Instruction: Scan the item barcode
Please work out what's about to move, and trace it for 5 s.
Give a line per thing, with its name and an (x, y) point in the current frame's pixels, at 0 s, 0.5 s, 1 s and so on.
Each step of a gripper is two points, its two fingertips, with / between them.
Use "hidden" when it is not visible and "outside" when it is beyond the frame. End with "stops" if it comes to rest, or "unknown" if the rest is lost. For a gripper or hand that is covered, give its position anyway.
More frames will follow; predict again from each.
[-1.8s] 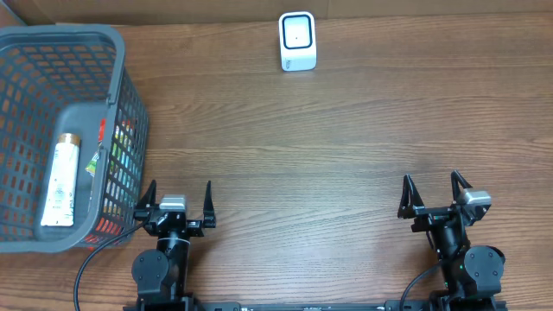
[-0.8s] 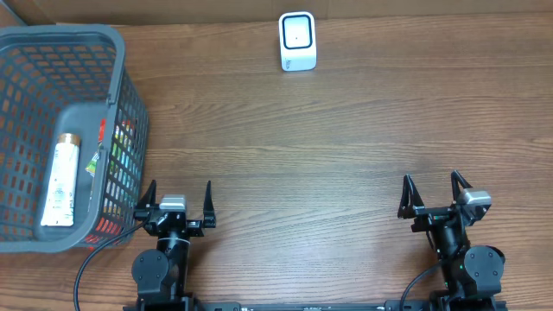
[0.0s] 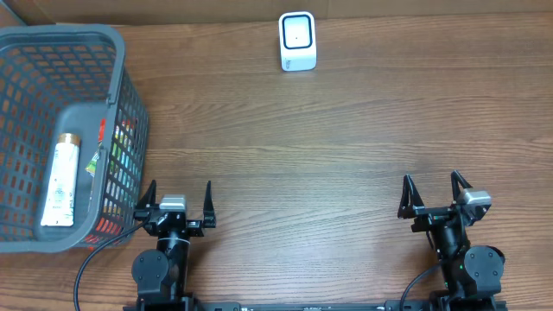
robot's left gripper: (156, 183)/(203, 184) (156, 183)/(203, 184) (156, 183)/(203, 183) (147, 181)/(197, 180) (128, 133)/(186, 135) (107, 103)/(170, 102) (5, 131)/(64, 95) (8, 164)/(45, 122) (31, 168)/(63, 133) (67, 150)/(104, 127) (86, 168)/(120, 146)
robot's right gripper: (406, 177)/(452, 173) (409, 176)/(455, 173) (411, 173)/(458, 170) (414, 173)/(463, 170) (423, 153)/(477, 148) (398, 141)/(445, 138) (381, 151)/(422, 148) stops

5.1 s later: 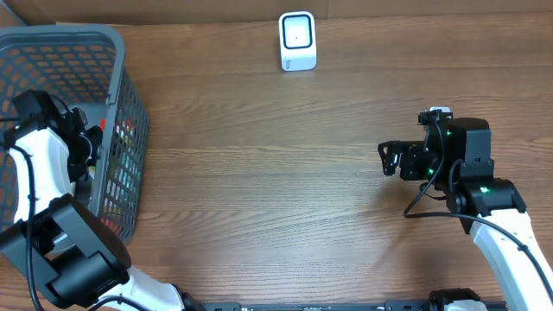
green snack pouch: (100, 157) (100, 150) (83, 115) (160, 114) (238, 113) (276, 142) (281, 162) stops
robot's left gripper: (88, 169)/(121, 148) (101, 162)/(106, 159) (79, 139)/(80, 138) (102, 96)/(103, 96) (224, 98)/(225, 97) (260, 158)/(276, 155) (227, 118)/(250, 112) (84, 103)/(133, 76) (18, 177)/(50, 134) (62, 190)/(90, 154) (80, 190)/(112, 162)

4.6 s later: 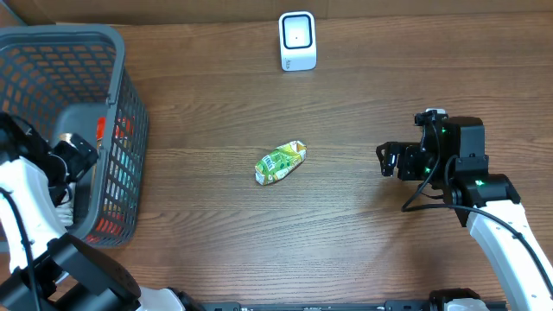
spaghetti pack with orange ends: (110, 177) (110, 177) (110, 177) (83, 157) (57, 138) (102, 92) (196, 112) (226, 138) (237, 162) (241, 171) (241, 171)
robot's left gripper: (65, 190)/(93, 156) (82, 190)/(113, 163) (91, 189)/(119, 167) (104, 172)/(105, 171) (61, 141)/(62, 139) (77, 70)/(79, 69) (204, 96)/(206, 96) (229, 151)/(243, 148) (213, 89)/(248, 82) (51, 106)/(100, 74) (33, 160)/(73, 127)

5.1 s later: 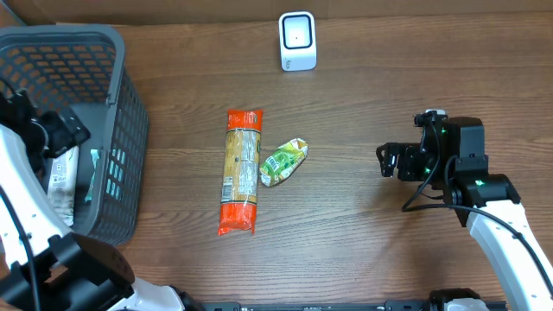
teal packet: (104, 175) (104, 175) (98, 173) (62, 131) (118, 86) (259, 107) (320, 160) (325, 175) stops
robot's left gripper: (42, 163)/(83, 134) (83, 189)/(121, 169) (102, 189)/(119, 181) (94, 174)/(96, 173) (80, 74)/(82, 73) (271, 112)/(273, 112) (303, 164)/(330, 167) (232, 82)/(280, 78) (38, 136)/(85, 101) (38, 152)/(80, 129) (57, 162)/(101, 152)

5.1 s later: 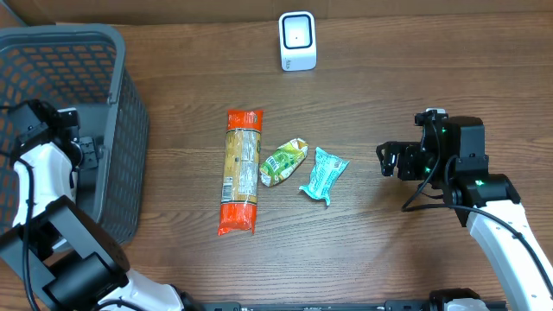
white tube with gold cap: (63, 181) (71, 178) (83, 167) (162, 146) (242, 126) (308, 130) (346, 144) (359, 143) stops
robot's left gripper: (55, 165)/(98, 155) (61, 180)/(85, 174) (84, 166)/(84, 166) (35, 80)/(35, 80) (212, 79)/(212, 79) (321, 130)/(322, 130) (333, 141)/(341, 138) (314, 140)/(353, 127) (251, 64)/(300, 57) (217, 93)/(271, 92) (215, 90)/(268, 91)
robot's right gripper: (379, 155)/(419, 152) (379, 156)/(419, 154) (379, 156)/(419, 154) (379, 156)/(419, 154) (379, 157)/(419, 154) (379, 157)/(419, 155) (379, 157)/(419, 155) (376, 158)/(416, 155) (366, 161)/(402, 157) (368, 156)/(403, 149) (361, 155)/(394, 149)

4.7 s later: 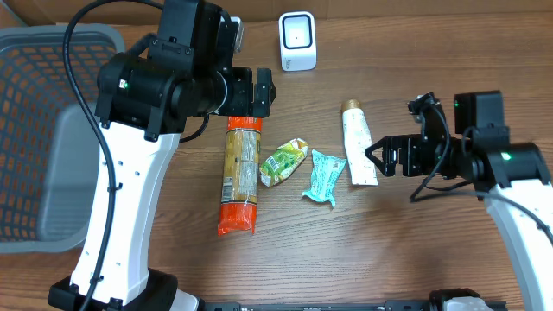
teal packet: (324, 177) (324, 177) (324, 177) (324, 177) (324, 177) (322, 181) (315, 182) stops
white tube with gold cap: (359, 143) (359, 143) (359, 143) (359, 143) (357, 144) (352, 148) (352, 148) (344, 130) (339, 99) hidden hidden
robot's left gripper: (216, 92)/(270, 92) (203, 83)/(258, 84) (190, 76)/(246, 76) stops
robot's right gripper: (368, 159)/(404, 152) (357, 151)/(389, 146) (354, 153)/(383, 147) (356, 157)/(379, 152) (353, 168)/(368, 165) (353, 170)/(364, 170) (346, 168)/(347, 168) (353, 135)/(354, 135) (340, 127)/(340, 127) (364, 31)/(364, 31) (346, 21)/(346, 21)

